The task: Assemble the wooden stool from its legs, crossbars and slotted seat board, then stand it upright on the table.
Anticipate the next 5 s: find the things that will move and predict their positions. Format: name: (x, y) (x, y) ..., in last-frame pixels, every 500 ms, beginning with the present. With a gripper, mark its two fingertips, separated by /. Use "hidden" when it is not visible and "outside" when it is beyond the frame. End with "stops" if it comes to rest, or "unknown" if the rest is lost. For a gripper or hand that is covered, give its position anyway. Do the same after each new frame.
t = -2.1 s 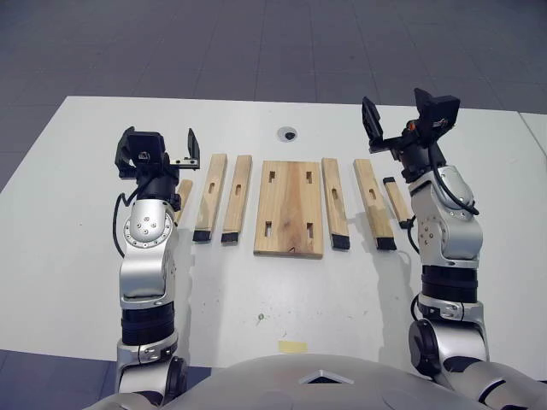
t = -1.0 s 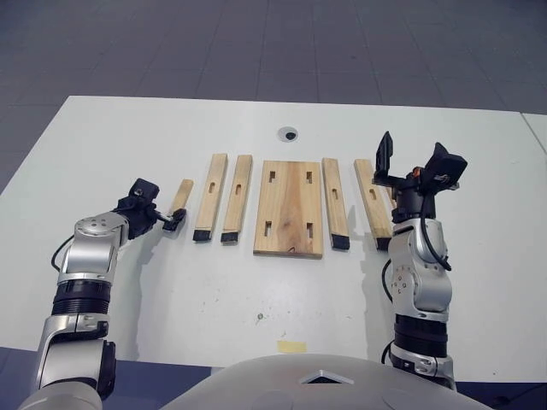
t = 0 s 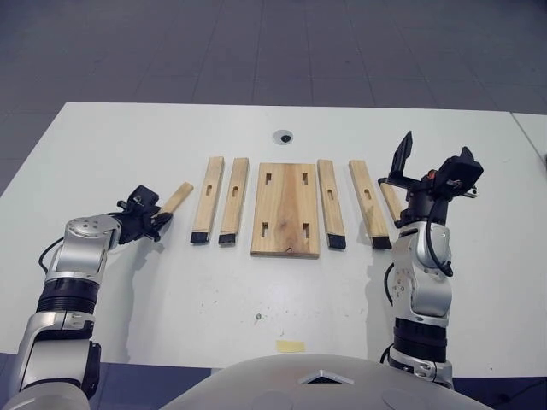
short wooden crossbar: (172, 204) (238, 156) (304, 108) (327, 135) (327, 147) (360, 155) (381, 166) (370, 174) (366, 177) (369, 177) (372, 177)
slotted wooden leg with black tip: (331, 204) (333, 204) (335, 203) (335, 203) (335, 203) (335, 203) (335, 203) (335, 203) (339, 204) (345, 206) (351, 207)
left gripper: (156, 209)/(172, 214) (219, 164)/(233, 173) (281, 119)/(295, 132) (304, 144)/(317, 159) (305, 152)/(315, 168) (290, 134)/(308, 154) (244, 105)/(281, 127) (215, 98)/(263, 117) (214, 105)/(262, 124) (217, 113)/(263, 133) (220, 120)/(265, 142)
right gripper: (410, 131)/(465, 146) (378, 114)/(412, 127) (346, 98)/(358, 108) (324, 100)/(336, 111) (328, 114)/(336, 122) (367, 127)/(373, 133) (390, 142)/(395, 147) (377, 152)/(383, 157) (371, 155)/(377, 159) stops

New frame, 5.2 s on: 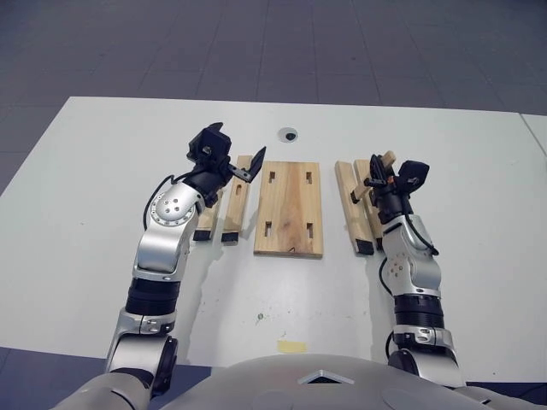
short wooden crossbar: (373, 177) (365, 175) (353, 173) (341, 172) (343, 164) (348, 143) (353, 123) (321, 65) (291, 70) (282, 87) (286, 100)
left gripper: (221, 123)/(266, 146) (206, 117)/(251, 141) (198, 114)/(243, 137) (203, 117)/(247, 140) (211, 119)/(254, 139) (219, 113)/(261, 125) (227, 107)/(268, 111) (291, 94)/(312, 89) (306, 95)/(322, 88) (305, 103)/(315, 98) (300, 109)/(305, 104)
right gripper: (373, 155)/(381, 157) (383, 119)/(398, 124) (392, 70)/(419, 80) (373, 89)/(408, 100) (340, 176)/(366, 175) (350, 163)/(368, 161) (359, 150)/(369, 147) (326, 115)/(340, 112) (303, 121)/(317, 118) (298, 132)/(311, 127) (300, 128)/(313, 127)

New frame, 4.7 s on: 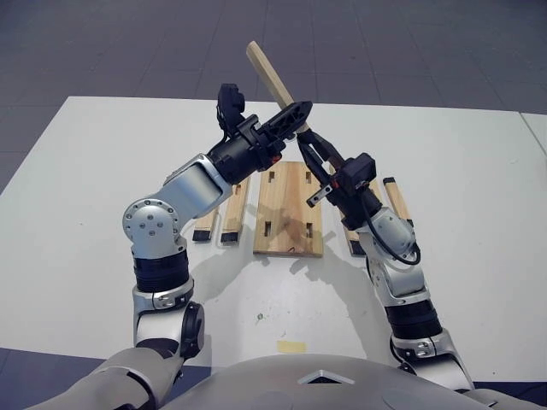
short wooden crossbar: (280, 92) (289, 106) (299, 120) (308, 133) (307, 135) (324, 143) (378, 176) (371, 180) (369, 180) (360, 183) (361, 181)
left gripper: (305, 106)/(312, 102) (297, 110)/(301, 106) (289, 115)/(290, 109) (281, 120)/(279, 112) (289, 128)/(296, 137) (272, 122)/(293, 142) (178, 75)/(233, 90) (188, 88)/(244, 104) (187, 86)/(245, 107) (181, 84)/(241, 108) (181, 83)/(243, 109)
right gripper: (297, 135)/(309, 130) (301, 124)/(316, 126) (305, 112)/(323, 121) (309, 101)/(329, 117) (309, 103)/(322, 109) (326, 113)/(336, 112) (386, 151)/(395, 153) (378, 156)/(386, 158) (372, 156)/(380, 158) (358, 163)/(366, 162) (361, 152)/(373, 151)

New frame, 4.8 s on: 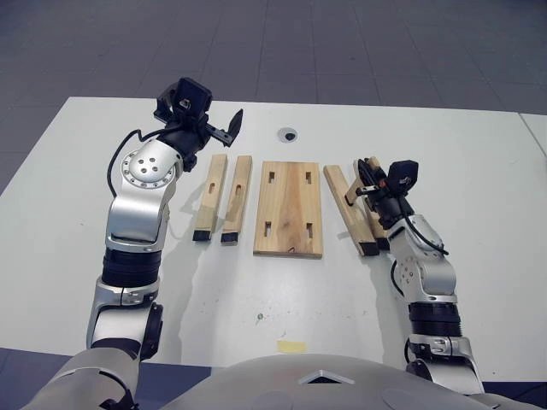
short wooden crossbar: (362, 181) (360, 182) (356, 183) (356, 182) (356, 182) (355, 184) (355, 185) (355, 185) (355, 185) (355, 185) (368, 159)
slotted wooden leg with black tip: (350, 210) (350, 210) (350, 210) (350, 210) (350, 210) (350, 210) (350, 210) (350, 210) (350, 210) (349, 210) (354, 181)
left gripper: (180, 83)/(242, 108) (182, 82)/(244, 109) (185, 82)/(246, 110) (186, 83)/(247, 111) (187, 84)/(248, 111) (189, 87)/(250, 115) (186, 95)/(246, 121) (182, 98)/(243, 123) (180, 99)/(241, 123) (181, 97)/(242, 122) (185, 99)/(245, 121)
right gripper: (359, 160)/(368, 159) (364, 139)/(381, 138) (344, 112)/(381, 106) (335, 92)/(377, 85) (326, 73)/(373, 65) (331, 110)/(371, 107) (369, 134)/(414, 130) (355, 186)/(399, 181) (334, 231)/(372, 225) (346, 226)/(369, 220) (352, 201)/(373, 195)

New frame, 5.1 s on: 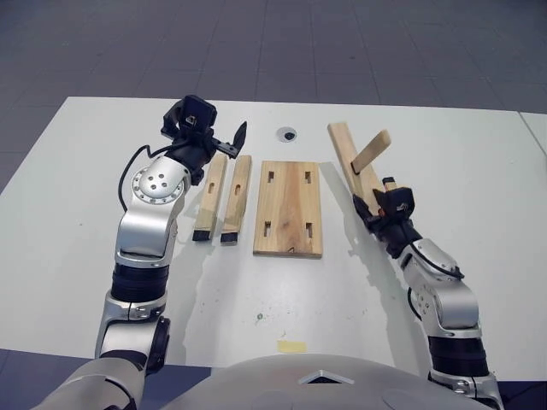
short wooden crossbar: (371, 152) (353, 125) (338, 125) (317, 117) (289, 116) (265, 186) (257, 184) (250, 182) (251, 187) (266, 204) (288, 202)
slotted wooden leg with black tip: (356, 173) (324, 130) (302, 130) (274, 120) (243, 110) (225, 163) (218, 168) (211, 172) (213, 178) (227, 185) (247, 180)
slotted wooden seat board: (289, 208) (289, 208) (289, 208) (289, 208) (287, 209) (280, 211) (280, 211) (280, 211) (281, 211) (286, 212) (302, 209)
left gripper: (185, 99)/(246, 120) (287, 82)/(303, 71) (282, 78)/(293, 69) (263, 67)/(272, 60) (231, 64)/(238, 56) (221, 126)/(230, 120) (209, 131)/(218, 125) (197, 137)/(206, 131) (198, 147)/(207, 141) (218, 163)/(229, 158) (243, 160)/(254, 155)
right gripper: (353, 195)/(374, 189) (329, 168)/(351, 155) (311, 172)/(332, 158) (307, 175)/(328, 160) (316, 188)/(341, 173) (300, 249)/(330, 226) (303, 245)/(334, 223) (307, 241)/(338, 220) (308, 238)/(340, 217) (307, 238)/(339, 216) (305, 236)/(338, 214)

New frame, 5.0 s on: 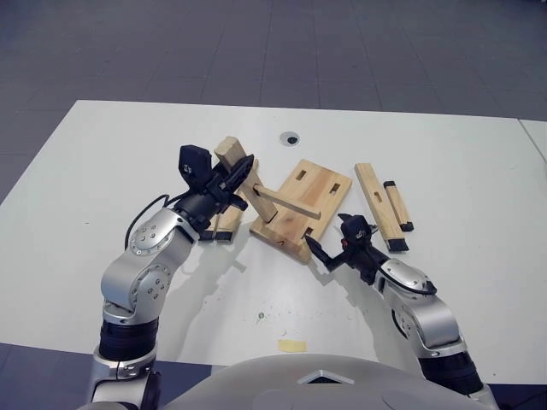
short wooden crossbar: (288, 202) (291, 201) (294, 201) (296, 202) (298, 202) (299, 202) (299, 202) (299, 202) (298, 202) (305, 204) (324, 207)
slotted wooden leg with black tip: (247, 180) (250, 178) (252, 179) (254, 180) (256, 181) (256, 182) (256, 182) (256, 182) (254, 182) (259, 187) (277, 197)
slotted wooden leg with black tip: (215, 199) (213, 197) (212, 196) (212, 196) (212, 196) (210, 196) (206, 195) (208, 166) (216, 94) (262, 44) (340, 60)
slotted wooden seat board: (302, 209) (302, 208) (302, 207) (304, 206) (305, 205) (305, 205) (305, 205) (305, 205) (303, 204) (306, 205) (312, 205)
left gripper: (243, 160)/(254, 155) (223, 82)/(259, 84) (209, 77)/(255, 82) (198, 121)/(245, 126) (188, 164)/(235, 170) (184, 189)/(225, 195) (185, 200)/(216, 206) (188, 182)/(214, 189) (193, 119)/(221, 130) (228, 70)/(254, 92) (281, 84)/(300, 115)
right gripper: (305, 236)/(338, 214) (301, 236)/(333, 214) (298, 237)/(331, 215) (296, 238)/(329, 216) (294, 238)/(328, 217) (294, 238)/(328, 218) (296, 237)/(330, 218) (318, 201)/(346, 190) (372, 112)/(384, 122) (427, 20)/(403, 43) (386, 0)/(377, 19)

